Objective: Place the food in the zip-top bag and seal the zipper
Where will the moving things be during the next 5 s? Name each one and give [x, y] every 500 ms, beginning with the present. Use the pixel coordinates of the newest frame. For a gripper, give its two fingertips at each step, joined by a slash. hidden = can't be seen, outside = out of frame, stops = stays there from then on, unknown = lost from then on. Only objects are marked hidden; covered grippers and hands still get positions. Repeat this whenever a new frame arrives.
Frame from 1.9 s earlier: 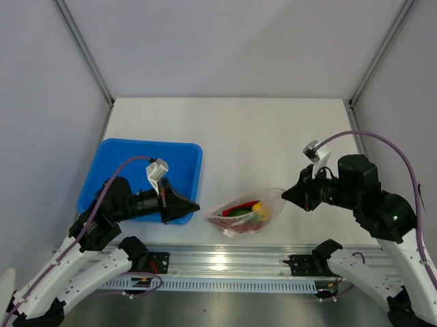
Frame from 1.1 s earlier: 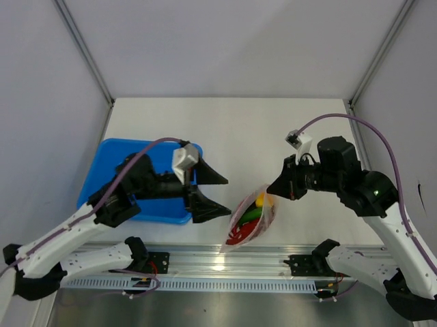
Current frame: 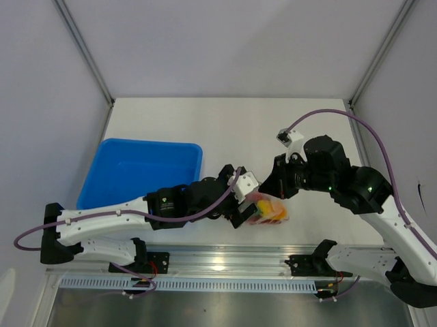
clear zip-top bag with toy food: [255, 208] [251, 212] [239, 218] [238, 219] [238, 220] [238, 221] [237, 227] [236, 229] [235, 229] [234, 227] [243, 225]
robot's left gripper: [241, 184]/[255, 210] [241, 202]/[241, 202] [236, 212]/[236, 212] [236, 215]/[236, 215] [237, 212]/[237, 212] [234, 200]/[238, 219] [253, 195]/[255, 210] [256, 202]/[256, 205] [256, 205]/[256, 205] [254, 204]/[254, 204] [251, 201]/[251, 201]
robot's right gripper: [260, 188]/[260, 188] [260, 191]/[261, 190] [256, 201]/[271, 189] [252, 207]/[260, 195] [249, 205]/[250, 204] [248, 211]/[248, 211] [248, 216]/[248, 216] [248, 217]/[248, 217] [248, 216]/[249, 211] [247, 214]/[247, 214] [253, 202]/[253, 202]

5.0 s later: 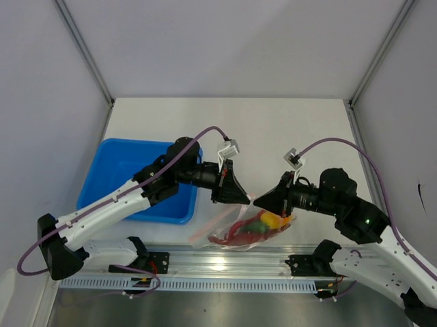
clear zip-top bag with toy food: [244, 225] [243, 227] [239, 223] [239, 224] [238, 226] [240, 226] [244, 225] [235, 228] [234, 228] [234, 228] [254, 207]
robot's left gripper: [250, 201]/[250, 201] [245, 207]/[245, 207] [246, 207]/[246, 207] [246, 208]/[246, 208] [246, 208]/[246, 208] [242, 206]/[242, 207] [229, 216]/[229, 217] [222, 220]/[222, 221] [223, 220]/[223, 221] [223, 219]/[223, 219] [211, 213]/[211, 214]
robot's right gripper: [254, 200]/[254, 200] [248, 200]/[252, 195] [248, 216]/[250, 211] [243, 217]/[243, 214] [240, 216]/[240, 216] [240, 211]/[240, 211] [247, 201]/[247, 201] [244, 215]/[246, 203] [232, 229]/[234, 220] [230, 213]/[230, 213] [263, 183]/[263, 183]

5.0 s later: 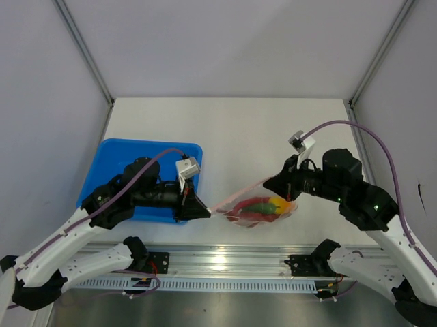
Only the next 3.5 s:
clear zip-top bag with toy food: [257, 205] [261, 204] [270, 189] [276, 171] [296, 147] [262, 171] [255, 173] [249, 173]
robot's left gripper: [210, 213]/[210, 214] [201, 207]/[208, 225] [187, 201]/[195, 224] [186, 208]/[193, 230] [188, 209]/[193, 231] [189, 210]/[195, 231] [191, 211]/[197, 232] [197, 216]/[204, 232]
robot's right gripper: [264, 183]/[264, 183] [265, 181]/[265, 181] [286, 152]/[286, 152] [276, 131]/[276, 131] [301, 110]/[301, 110] [242, 153]/[245, 152] [223, 169]/[248, 160] [272, 197]/[297, 200]

